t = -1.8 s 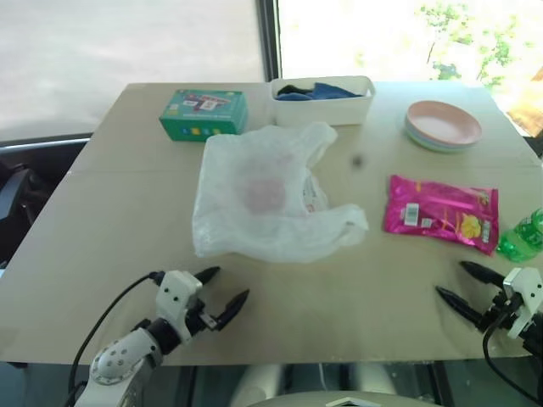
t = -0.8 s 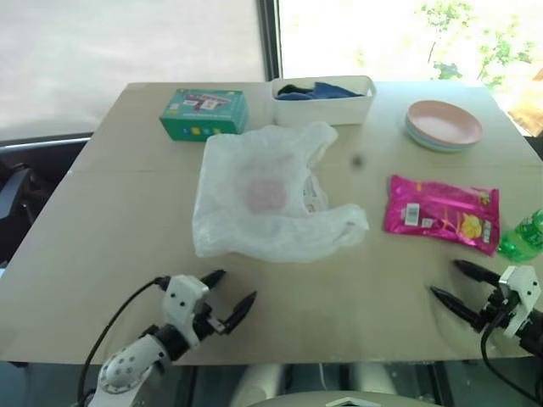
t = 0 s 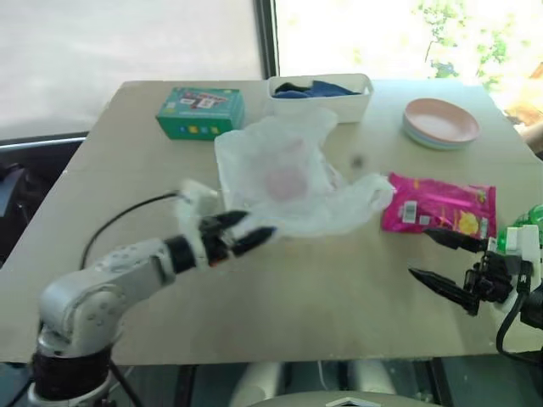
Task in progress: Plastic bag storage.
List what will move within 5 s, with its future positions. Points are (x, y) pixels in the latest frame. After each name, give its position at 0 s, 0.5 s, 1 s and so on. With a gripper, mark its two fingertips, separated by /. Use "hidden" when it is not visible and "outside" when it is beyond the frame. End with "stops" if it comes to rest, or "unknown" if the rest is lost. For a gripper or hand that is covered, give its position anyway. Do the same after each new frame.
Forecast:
white plastic bag: (290, 178) (290, 180) (268, 181) (232, 193) (215, 201) (220, 201) (225, 199) (231, 198) (258, 196) (261, 193) (262, 192)
pink snack packet: (439, 209) (440, 209) (437, 207) (436, 206) (434, 205) (432, 204) (434, 204) (435, 204) (434, 202) (433, 200) (425, 200)
green plastic bottle: (527, 231) (528, 229) (525, 226) (524, 225) (522, 224) stops
left gripper: (249, 213)/(277, 229) (266, 210)/(286, 248) (236, 212)/(244, 228) (171, 203)/(177, 215) (164, 202)/(175, 226) (211, 212)/(221, 237) (229, 204)/(235, 218) (247, 197)/(249, 200) (262, 169)/(265, 173) (259, 164)/(263, 167) (257, 161)/(261, 164)
right gripper: (423, 230)/(408, 270) (423, 225)/(407, 263) (414, 226)/(398, 263) (405, 224)/(388, 262) (398, 226)/(382, 264) (396, 229)/(379, 266) (394, 228)/(376, 265) (392, 227)/(372, 264) (416, 211)/(399, 244) (445, 195)/(432, 225) (451, 193)/(446, 212)

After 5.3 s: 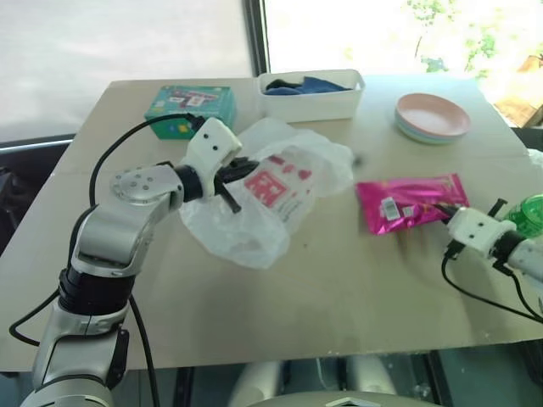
white plastic bag: (261, 192) (265, 186) (272, 188) (283, 185) (297, 193) (303, 195) (308, 189) stops
pink snack packet: (412, 203) (373, 227) (346, 188) (311, 181) (281, 204) (290, 196) (292, 194) (291, 194) (289, 194) stops
green plastic bottle: (521, 221) (523, 223) (523, 223) (522, 222) (515, 218) (514, 217) (521, 223) (520, 221) (512, 211) (441, 176) (351, 169)
left gripper: (256, 161)/(260, 164) (261, 156)/(265, 159) (283, 164)/(287, 167) (316, 167)/(319, 170) (339, 150)/(343, 153) (311, 153)/(315, 156) (311, 144)/(314, 147) (312, 145)/(315, 148) (311, 145)/(314, 148) (314, 145)/(317, 148) (319, 144)/(323, 148)
right gripper: (434, 204)/(437, 210) (423, 215)/(422, 227) (382, 184)/(381, 190) (323, 181)/(322, 186) (296, 177)/(295, 182) (333, 175)/(340, 198) (478, 118)/(455, 159) (531, 191)/(537, 217) (514, 197)/(504, 194) (440, 162)/(429, 160) (359, 153)/(346, 151)

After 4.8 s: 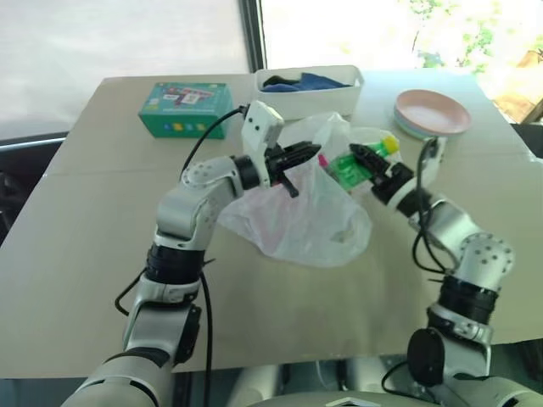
white plastic bag: (308, 191) (308, 191) (307, 191) (307, 192) (309, 193) (304, 194) (300, 192) (298, 192) (295, 188) (294, 187) (303, 153)
pink snack packet: (288, 196) (287, 198) (285, 200) (285, 202) (288, 202) (283, 201) (280, 198) (278, 198) (278, 198) (278, 198) (291, 181)
green plastic bottle: (359, 165) (339, 175) (320, 186) (311, 191) (313, 190) (310, 190) (307, 189) (306, 188) (304, 188) (303, 188) (316, 177)
left gripper: (318, 144)/(322, 148) (321, 145)/(324, 148) (323, 146)/(326, 148) (323, 149)/(327, 152) (322, 153)/(325, 156) (308, 140)/(326, 154) (348, 210)/(367, 241) (357, 247)/(382, 274) (354, 241)/(382, 260) (379, 248)/(386, 252) (307, 153)/(313, 155)
right gripper: (360, 148)/(349, 145) (359, 160)/(342, 159) (358, 172)/(335, 174) (388, 177)/(364, 200) (367, 159)/(361, 159) (376, 158)/(372, 156) (375, 159)/(371, 157) (372, 159)/(369, 158) (373, 165)/(370, 164) (373, 168)/(370, 167) (402, 103)/(398, 103)

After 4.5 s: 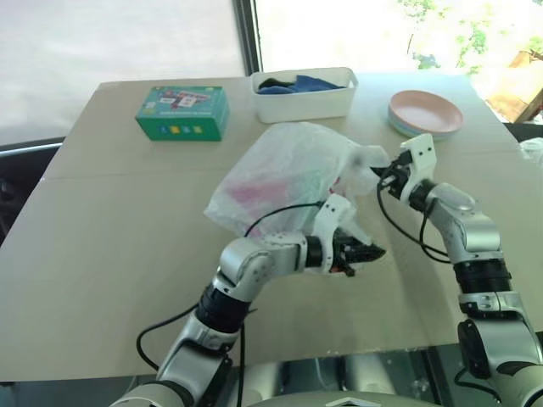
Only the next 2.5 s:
white plastic bag: (294, 187) (303, 153) (311, 118) (327, 110) (318, 130) (316, 167)
pink snack packet: (278, 198) (291, 181) (304, 164) (316, 165) (313, 178) (307, 188)
green plastic bottle: (303, 188) (316, 177) (329, 165) (339, 161) (340, 168) (336, 173)
left gripper: (379, 248)/(386, 252) (307, 153)/(313, 155) (235, 57)/(240, 58) (214, 0)/(220, 0) (201, 132)/(230, 135) (206, 265)/(235, 277)
right gripper: (373, 168)/(370, 167) (402, 103)/(398, 103) (430, 39)/(426, 39) (452, 20)/(447, 25) (441, 156)/(425, 169) (430, 235)/(411, 257)

